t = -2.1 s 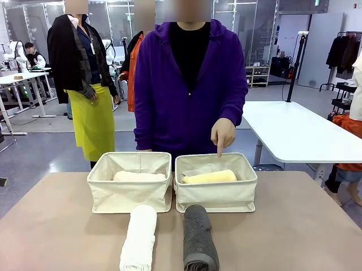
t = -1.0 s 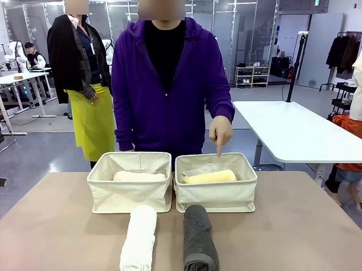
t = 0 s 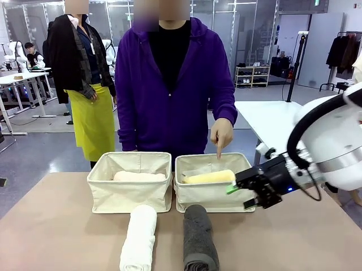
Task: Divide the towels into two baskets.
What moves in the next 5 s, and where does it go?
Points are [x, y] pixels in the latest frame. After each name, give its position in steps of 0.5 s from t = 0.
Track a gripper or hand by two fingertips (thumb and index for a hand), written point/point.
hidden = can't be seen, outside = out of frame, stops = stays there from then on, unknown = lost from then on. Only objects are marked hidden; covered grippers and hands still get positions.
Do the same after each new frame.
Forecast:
dark gray rolled towel: [200, 240] [200, 240] [199, 240] [199, 240] [199, 240] [199, 239] [204, 238] [225, 230] [237, 227] [234, 210] [225, 168]
robot's right gripper: [242, 208]/[225, 192] [227, 230]/[206, 218] [217, 243]/[194, 233] [209, 239]/[185, 231] [205, 243]/[184, 238] [199, 244]/[188, 242] [201, 241]/[192, 241] [227, 229]/[220, 236] [235, 227]/[230, 235] [239, 212]/[237, 222] [224, 165]/[226, 174]

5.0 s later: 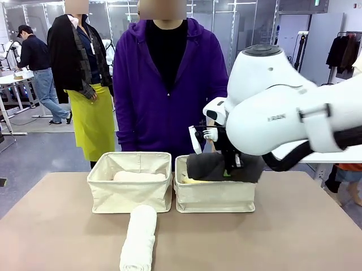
dark gray rolled towel: [225, 168] [220, 168] [215, 168] [213, 172] [213, 183] stops
hand on the right: [210, 142]/[214, 157] outside outside outside outside outside outside [202, 159]/[206, 168] stops
robot's right gripper: [224, 165]/[226, 174] [216, 160]/[218, 168] [213, 161]/[215, 168] [212, 161]/[217, 177] [211, 158]/[216, 176] [211, 155]/[216, 173] [211, 156]/[216, 174] [211, 156]/[215, 174] [217, 145]/[218, 163] [280, 160]/[277, 168] [361, 188]/[358, 179]

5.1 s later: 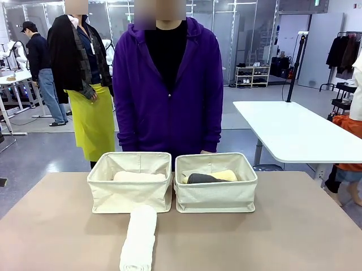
hand on the right: [201, 159]/[205, 168] [202, 158]/[206, 167] [211, 145]/[217, 157] [208, 145]/[214, 159] [207, 145]/[213, 159] [205, 144]/[212, 158] stops
hand on the left: outside outside [155, 160]/[150, 169] [154, 159]/[150, 167] [148, 158]/[144, 166] [143, 157]/[138, 166] [141, 158]/[136, 166] stops
robot's left gripper: outside/[5, 183] outside/[5, 183] outside/[5, 183] outside/[5, 183] outside/[5, 183] outside/[7, 184] [57, 193]/[58, 198] [101, 208]/[90, 216] [135, 215]/[115, 223] [145, 231]/[123, 238] [152, 235]/[130, 243]

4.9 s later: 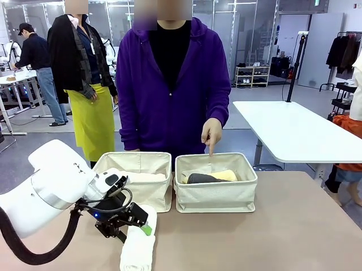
white rolled towel: [139, 241] [140, 241] [139, 236] [136, 228] [132, 222] [131, 219] [143, 199] [179, 172] [202, 158] [212, 153] [213, 156]
robot's left gripper: [151, 234]/[129, 241] [150, 243]/[135, 247] [148, 243]/[137, 246] [149, 232]/[140, 233] [128, 229]/[126, 222] [127, 224]/[127, 215] [132, 213]/[134, 203] [172, 173]/[176, 164] [201, 158]/[202, 150] [208, 154]/[210, 146] [205, 159]/[208, 147]

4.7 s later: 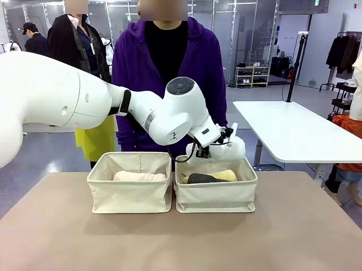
white rolled towel: [215, 151] [211, 159] [203, 165] [204, 167] stops
robot's left gripper: [209, 154]/[211, 146] [205, 162]/[207, 144] [206, 162]/[209, 141] [206, 162]/[209, 142] [206, 162]/[209, 142] [207, 159]/[209, 139] [202, 157]/[197, 140] [201, 157]/[196, 140] [201, 157]/[196, 141] [198, 150]/[188, 140] [138, 126]/[132, 138]

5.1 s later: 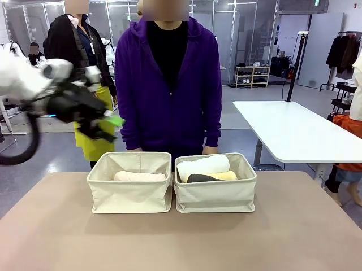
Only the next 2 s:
robot's left gripper: [118, 124]/[114, 139] [23, 133]/[25, 155] outside stops

